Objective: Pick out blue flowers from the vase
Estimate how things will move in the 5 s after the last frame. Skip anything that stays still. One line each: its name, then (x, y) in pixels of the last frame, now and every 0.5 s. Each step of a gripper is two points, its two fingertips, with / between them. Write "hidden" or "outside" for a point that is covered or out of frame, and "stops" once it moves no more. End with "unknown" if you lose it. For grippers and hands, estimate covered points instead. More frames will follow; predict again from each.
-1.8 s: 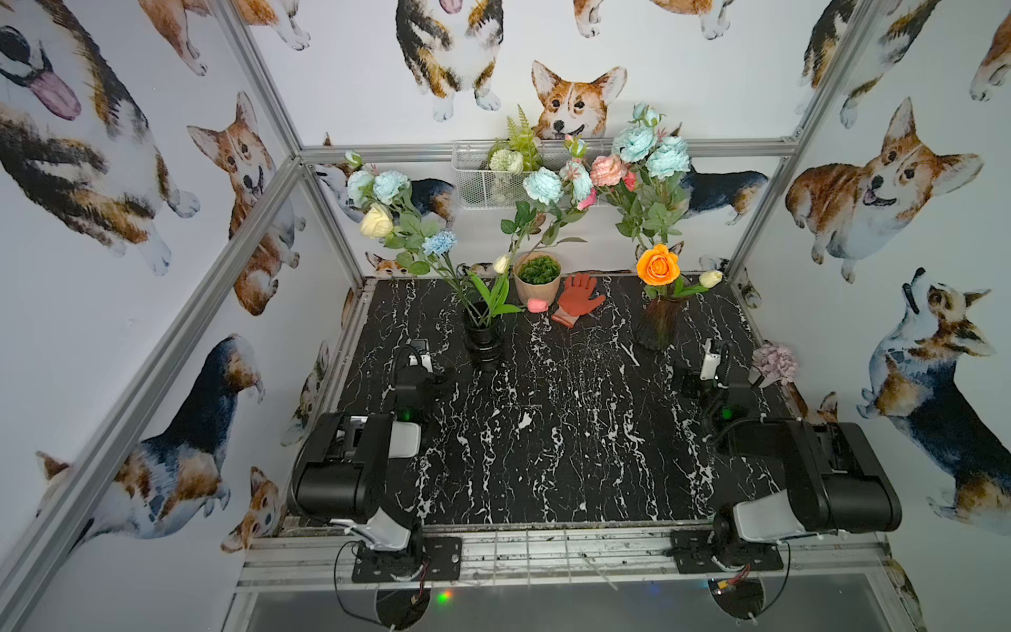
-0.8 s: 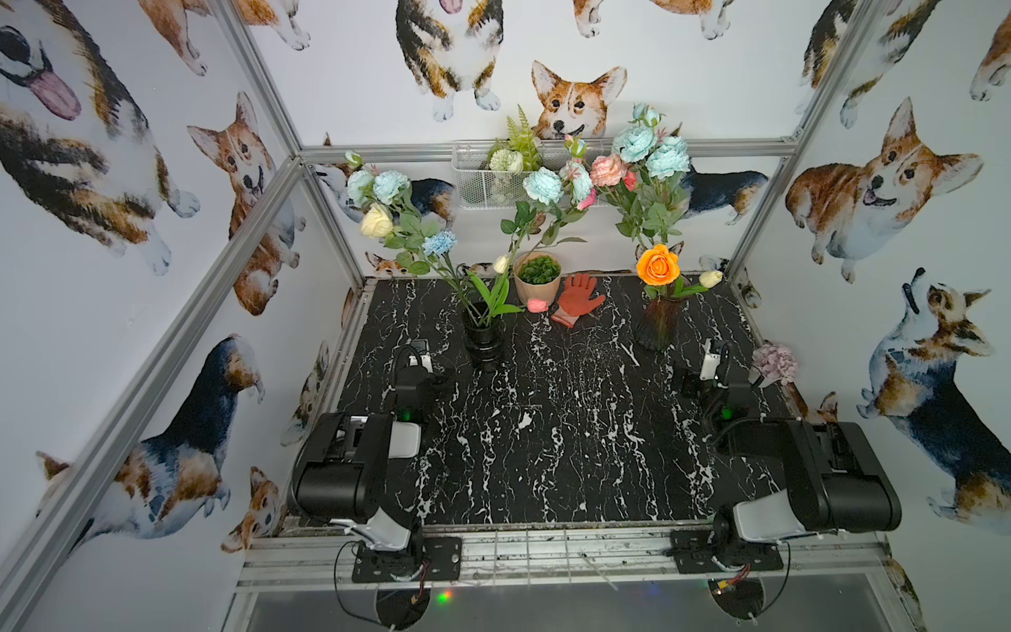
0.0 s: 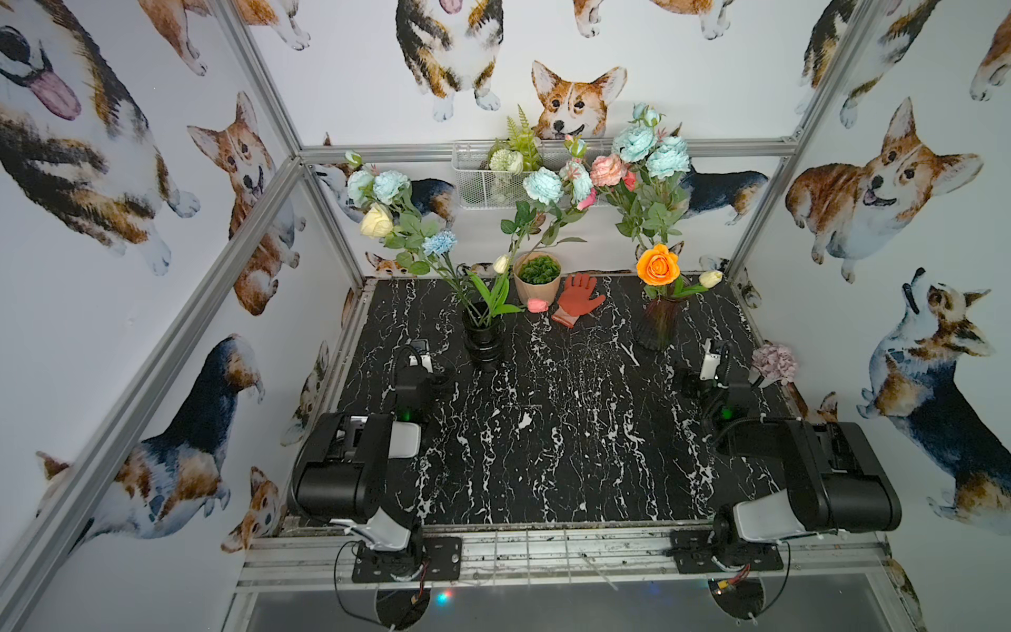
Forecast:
small blue carnation: (447, 258) (447, 258) (447, 258) (447, 258) (447, 258) (448, 256) (459, 254) (465, 249) (457, 227) (490, 224) (545, 287)
left gripper: (414, 343)/(423, 343) (414, 344)/(423, 344) (414, 338)/(428, 338) (420, 327)/(436, 329) (432, 306)/(450, 310) (447, 283)/(464, 288) (459, 274)/(471, 278) (465, 270)/(472, 272) (462, 255)/(468, 257) (486, 253)/(492, 256) (529, 306)/(534, 311)
right gripper: (703, 343)/(712, 341) (703, 344)/(712, 343) (667, 337)/(682, 330) (635, 336)/(651, 325) (616, 338)/(632, 325) (617, 342)/(633, 329) (619, 344)/(635, 331) (619, 341)/(635, 329) (619, 329)/(635, 317) (607, 323)/(624, 309) (617, 341)/(631, 329)

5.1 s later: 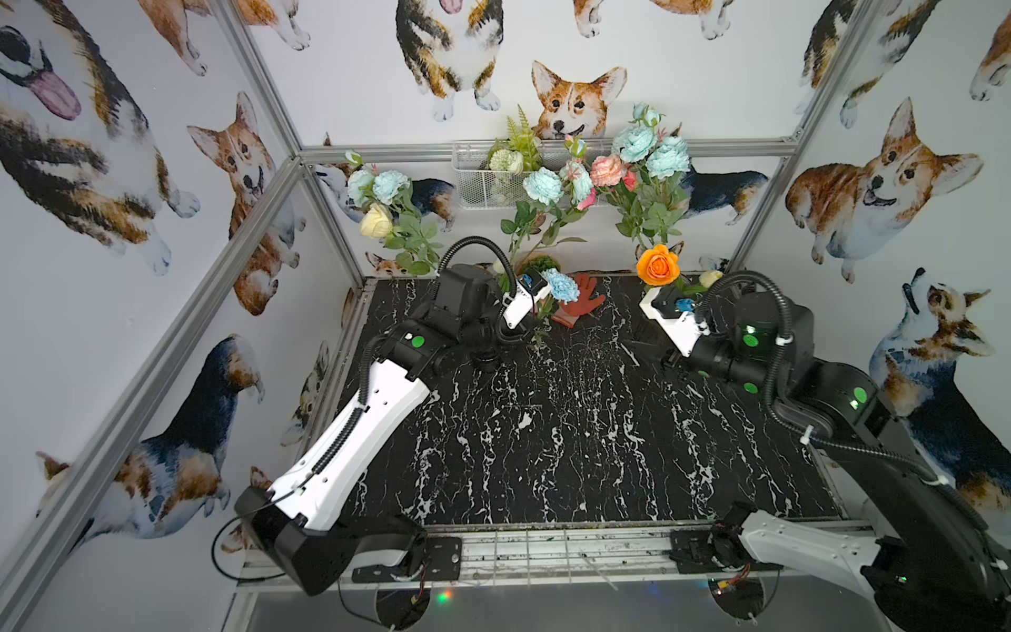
small blue carnation: (553, 297) (558, 327) (565, 352) (584, 365) (593, 370) stops
left gripper: (536, 314)/(540, 319) (539, 338)/(544, 343) (548, 358)/(551, 363) (570, 368)/(573, 373) (581, 371)/(583, 376) (585, 368)/(587, 376) (588, 364)/(591, 376) (560, 329)/(571, 340) (479, 305)/(494, 312) (479, 276)/(494, 282) (498, 259)/(514, 267)
right gripper: (619, 344)/(632, 332) (597, 346)/(609, 334) (623, 331)/(633, 320) (657, 333)/(665, 324) (666, 341)/(674, 332) (667, 343)/(675, 333) (667, 343)/(675, 333) (654, 342)/(662, 333) (615, 359)/(623, 348) (601, 361)/(609, 350) (597, 360)/(605, 349)

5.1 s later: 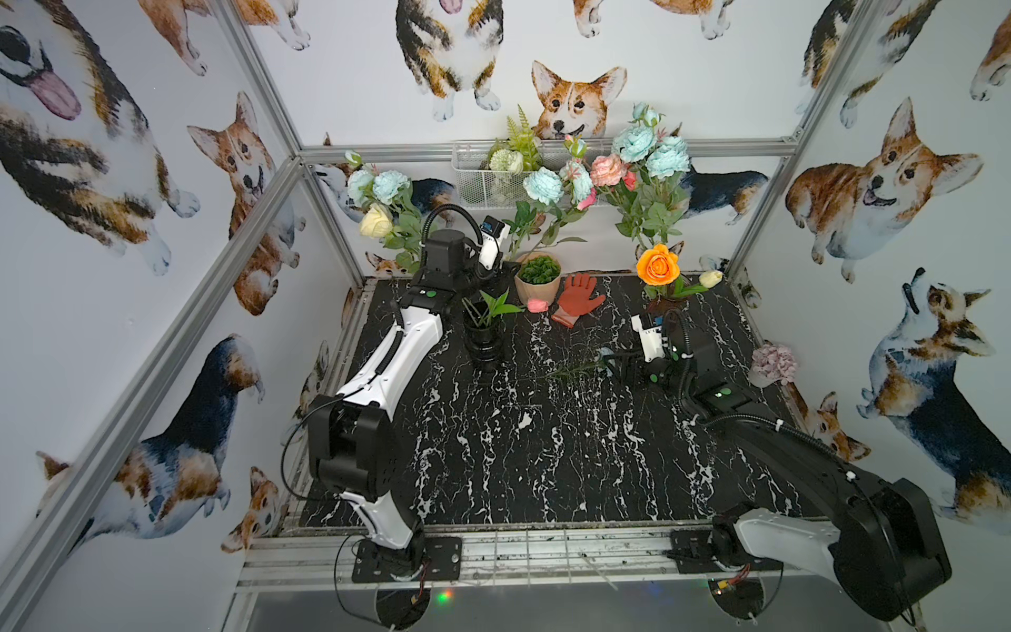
light blue peony stem: (543, 207) (547, 207) (545, 204) (555, 180) (614, 196) (624, 253) (633, 267) (632, 261) (641, 272) (640, 302) (624, 363)
light blue peony stem: (398, 213) (398, 213) (398, 213) (398, 213) (398, 213) (393, 219) (404, 211) (427, 209) stops
black vase: (485, 338) (485, 338) (485, 338) (485, 338) (485, 338) hidden hidden hidden hidden hidden (453, 360)
bright pink rose: (564, 221) (564, 221) (564, 221) (564, 221) (565, 220) (514, 238) (550, 279) (558, 282) stops
left gripper: (501, 258)/(517, 265) (515, 254)/(521, 259) (515, 253)/(520, 256) (518, 238)/(523, 241) (546, 246)/(551, 250) (561, 280)/(566, 285) (569, 289)/(574, 294) (563, 287)/(568, 292) (560, 299)/(565, 305) (559, 330)/(563, 336) (561, 389)/(564, 395)
right gripper: (597, 360)/(605, 349) (597, 360)/(605, 349) (596, 360)/(604, 349) (599, 340)/(608, 329) (615, 350)/(626, 337) (625, 353)/(636, 339) (616, 355)/(627, 343) (617, 355)/(628, 343) (619, 355)/(630, 343) (634, 361)/(645, 348) (668, 374)/(679, 362)

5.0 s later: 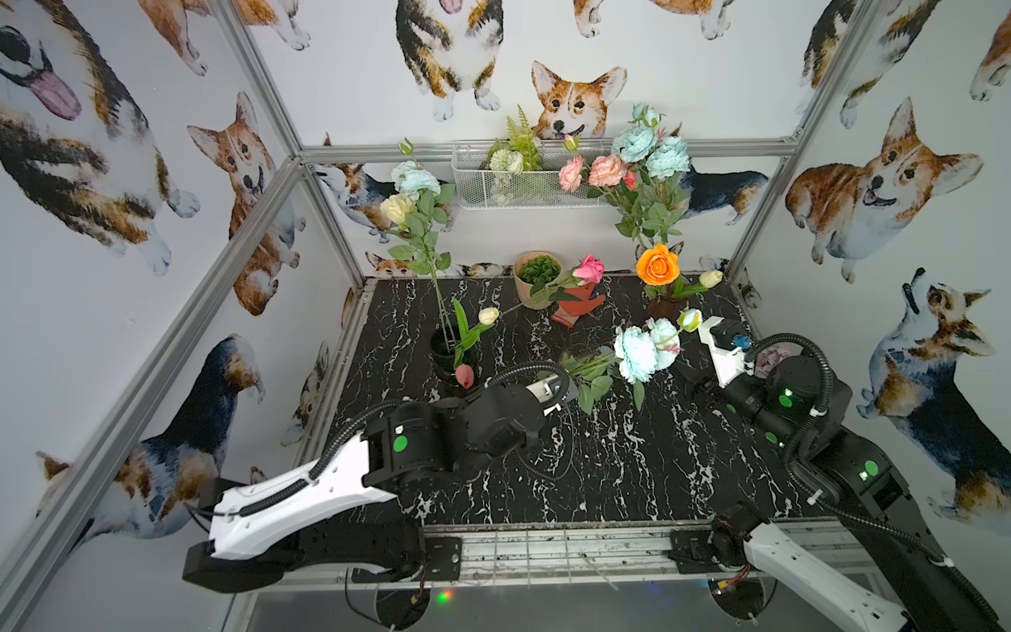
light blue peony stem: (624, 363) (616, 377) (622, 394) (628, 401) (621, 396) (619, 395) (617, 397) stops
left gripper: (561, 389)/(564, 395) (568, 400)/(571, 406) (583, 407)/(586, 411) (598, 403)/(601, 408) (595, 398)/(598, 404) (592, 394)/(599, 404) (570, 378)/(579, 390) (519, 355)/(532, 366) (411, 320)/(430, 325) (404, 306)/(421, 312) (413, 302)/(429, 308)
right gripper: (668, 374)/(679, 362) (678, 360)/(689, 348) (667, 360)/(679, 347) (665, 359)/(676, 346) (659, 360)/(670, 347) (656, 360)/(667, 348) (647, 357)/(658, 345) (639, 355)/(650, 342) (632, 352)/(643, 340) stops

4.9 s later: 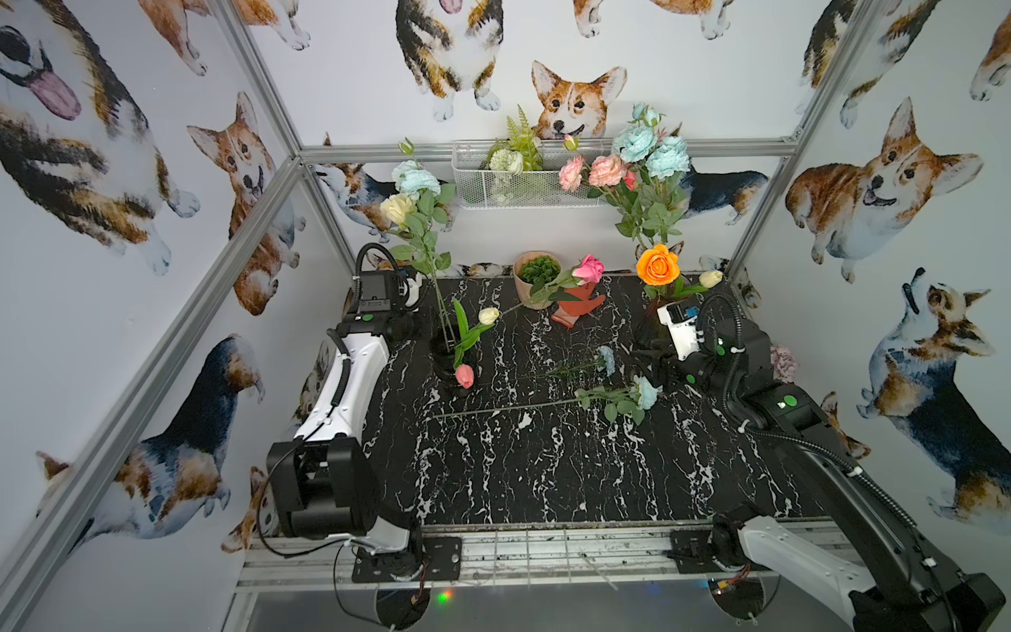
light blue peony stem: (420, 210) (423, 210) (433, 209) (423, 205) (416, 195) (415, 185) (422, 182) stops
black vase: (453, 360) (453, 360) (453, 360) (453, 358) (455, 346) (458, 331) stops
pale yellow rose: (412, 242) (413, 242) (416, 242) (410, 241) (407, 231) (408, 219) (418, 213) (425, 212) stops
bright pink rose: (564, 284) (564, 285) (565, 293) (558, 306) (551, 294) (549, 274) (555, 270) stops
left gripper: (411, 302)/(427, 308) (424, 304)/(439, 310) (436, 305)/(445, 311) (435, 306)/(443, 311) (434, 294)/(442, 299) (436, 278)/(444, 282) (437, 271)/(449, 277) (429, 267)/(444, 273) (423, 265)/(440, 272) (429, 255)/(446, 262) (431, 247)/(448, 253)

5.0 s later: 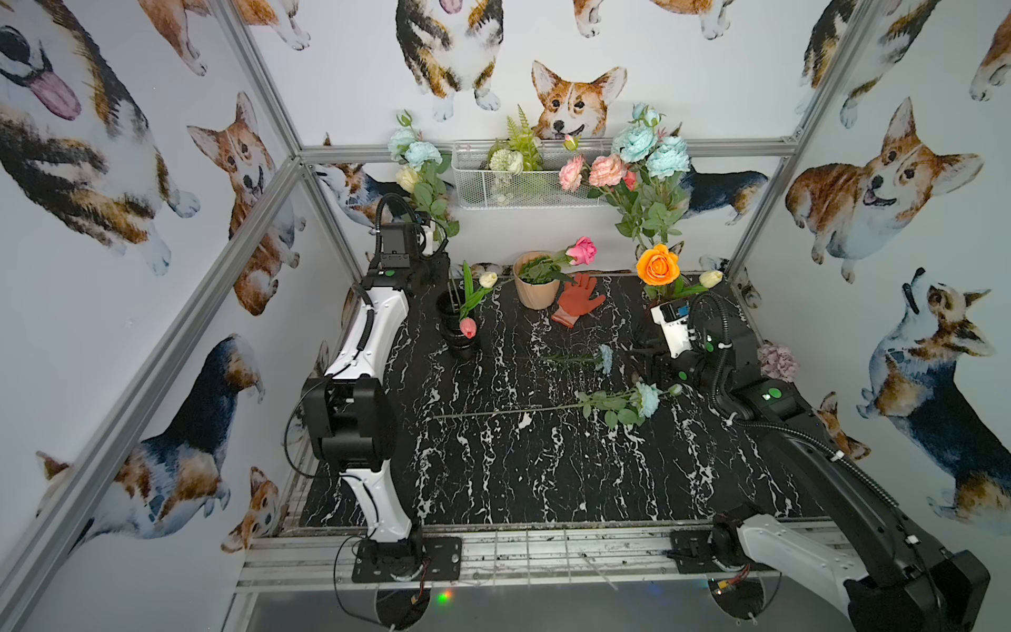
light blue peony stem: (425, 182) (425, 182) (425, 182) (436, 180) (420, 163) (396, 127) (343, 70) (418, 100) (569, 230) (620, 289) (640, 321)
left gripper: (431, 246)/(449, 253) (434, 243)/(449, 250) (438, 245)/(449, 250) (441, 250)/(447, 253) (433, 245)/(439, 248) (417, 229)/(423, 232) (381, 195)/(389, 198) (412, 234)/(419, 237) (509, 310)/(514, 316) (550, 347)/(555, 353) (572, 368)/(577, 374)
right gripper: (627, 355)/(638, 343) (621, 355)/(632, 343) (619, 354)/(630, 341) (619, 354)/(630, 341) (626, 352)/(637, 340) (629, 348)/(640, 336) (630, 343)/(641, 331) (632, 343)/(643, 330) (663, 342)/(673, 329) (682, 348)/(691, 335) (693, 354)/(703, 341)

